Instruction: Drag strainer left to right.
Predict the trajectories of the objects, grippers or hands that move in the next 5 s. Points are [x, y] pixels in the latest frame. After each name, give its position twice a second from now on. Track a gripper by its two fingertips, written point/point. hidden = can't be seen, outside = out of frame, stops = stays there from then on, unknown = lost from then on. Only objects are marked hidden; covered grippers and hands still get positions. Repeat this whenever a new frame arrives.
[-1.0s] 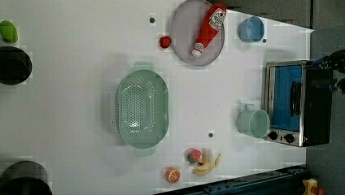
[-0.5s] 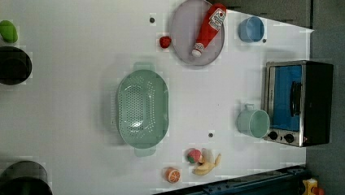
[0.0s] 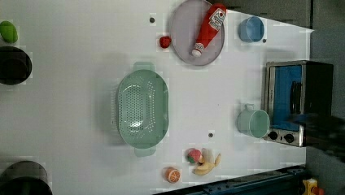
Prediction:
green oval strainer: [142, 109] [142, 109] [142, 109] [142, 109] [144, 113] [146, 112] [160, 110] [182, 109] [199, 108] [215, 106] [226, 107]
black robot gripper: [287, 119]/[304, 143] [185, 131]/[209, 151] [154, 114]/[166, 142] [145, 111]/[151, 137] [143, 108]/[148, 134] [153, 100]/[156, 125] [168, 98]/[169, 122] [187, 97]/[189, 121] [203, 97]/[205, 120] [219, 96]/[220, 118] [227, 99]/[228, 121]

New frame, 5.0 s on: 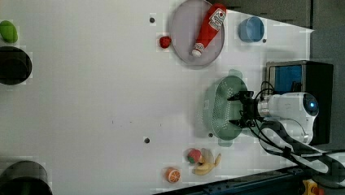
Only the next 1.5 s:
black robot gripper: [227, 100]/[229, 121] [233, 100]/[237, 121] [267, 97]/[276, 122] outside

